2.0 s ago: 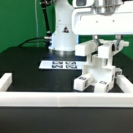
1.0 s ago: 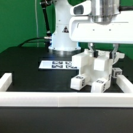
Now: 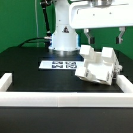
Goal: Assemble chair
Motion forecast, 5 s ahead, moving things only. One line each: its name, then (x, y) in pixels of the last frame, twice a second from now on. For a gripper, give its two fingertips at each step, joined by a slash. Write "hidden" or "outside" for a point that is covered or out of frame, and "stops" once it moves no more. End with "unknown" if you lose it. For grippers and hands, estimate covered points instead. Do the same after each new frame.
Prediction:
white chair back: (101, 59) (101, 59) (101, 59) (101, 59) (99, 58) (99, 59) (100, 60) (101, 61) (102, 62) (100, 62) (100, 62)
white chair seat with legs: (97, 69) (97, 69) (97, 69) (97, 69) (96, 73) (96, 75) (98, 76) (100, 78) (102, 79) stops
gripper: (94, 44)/(116, 43) (92, 46)/(113, 46) (92, 41)/(113, 41) (90, 44)/(111, 43) (86, 52)/(106, 52) (85, 54)/(105, 55) (87, 56)/(108, 57) (86, 56)/(108, 57) (88, 59)/(111, 59) (89, 58)/(113, 58) (94, 40)/(117, 38)

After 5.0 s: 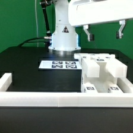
gripper: (94, 40)/(117, 38) (96, 42)/(118, 40) (102, 45)/(123, 43) (108, 47)/(128, 46) (108, 48)/(128, 46) (111, 49)/(130, 48) (111, 49)/(130, 48) (109, 53)/(128, 52) (109, 54)/(128, 53) (107, 55)/(126, 56) (104, 56)/(122, 57)

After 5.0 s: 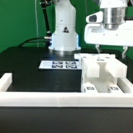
white chair back: (100, 62) (100, 62) (100, 62) (100, 62) (98, 62) (94, 62) (92, 62) (92, 62) (91, 62) (90, 62) (90, 62)
white chair seat with legs: (101, 79) (101, 79) (101, 79) (100, 78) (99, 77) (95, 79) (93, 79) (92, 79) (91, 79) (91, 79) (90, 79)
gripper: (104, 56)/(122, 57) (103, 60)/(120, 63) (105, 65)/(122, 68) (108, 69)/(125, 72) (108, 67)/(125, 71) (103, 63)/(121, 65) (98, 63)/(116, 66) (106, 63)/(123, 67) (109, 65)/(127, 69) (109, 69)/(127, 73) (110, 70)/(127, 74)

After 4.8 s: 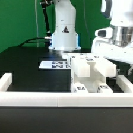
white cube nut with tags: (115, 74) (117, 74) (116, 74) (117, 66) (119, 58) (117, 50) (110, 44) (102, 41) (101, 43) (100, 43) (101, 44)
gripper: (109, 70)/(127, 74) (112, 71)/(124, 74) (114, 71)/(122, 73) (115, 65)/(123, 66) (115, 49)/(124, 50) (110, 47)/(118, 47) (107, 42)/(117, 42) (98, 39)/(108, 38) (98, 40)/(107, 40) (96, 40)/(106, 40) (98, 41)/(108, 41)

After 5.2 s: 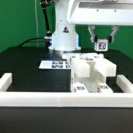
white chair back: (90, 62) (90, 62) (89, 62) (89, 62) (89, 62) (89, 62) (89, 62) (90, 62) (92, 62) (93, 62) (95, 62)
white chair seat with legs: (90, 79) (90, 79) (90, 79) (90, 79) (89, 79) (89, 79) (90, 79) (91, 79) (92, 79) (94, 79) (95, 79)
white cube nut with tags: (101, 45) (102, 47) (102, 50) (101, 52) (101, 52) (101, 52) (101, 52) (102, 52) (104, 52) (106, 53) (107, 53)
gripper: (97, 42)/(108, 42) (99, 44)/(110, 44) (98, 46)/(108, 46) (97, 49)/(107, 49) (97, 49)/(107, 49) (97, 49)/(107, 49) (97, 48)/(107, 49) (97, 48)/(107, 50) (98, 48)/(106, 50) (102, 48)/(106, 50) (101, 47)/(110, 51)

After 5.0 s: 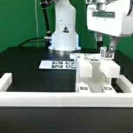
white chair back: (95, 62) (95, 62) (95, 62) (95, 62) (95, 62) (95, 62) (95, 62) (97, 62) (99, 62) (101, 62) (101, 62)
white chair seat with legs: (95, 79) (95, 79) (95, 79) (95, 79) (95, 79) (95, 79) (95, 79) (97, 79) (99, 79) (100, 79) (101, 79)
white cube nut with tags: (107, 53) (107, 53) (107, 53) (108, 53) (108, 53) (108, 53) (108, 53) (109, 53) (112, 53) (114, 54) (114, 54)
gripper: (101, 47)/(110, 51) (97, 47)/(116, 51) (99, 49)/(122, 51) (98, 49)/(121, 50) (101, 49)/(117, 50) (104, 49)/(115, 50) (105, 49)/(115, 50) (106, 49)/(114, 51) (110, 49)/(115, 51) (113, 49)/(116, 51) (109, 48)/(122, 51)

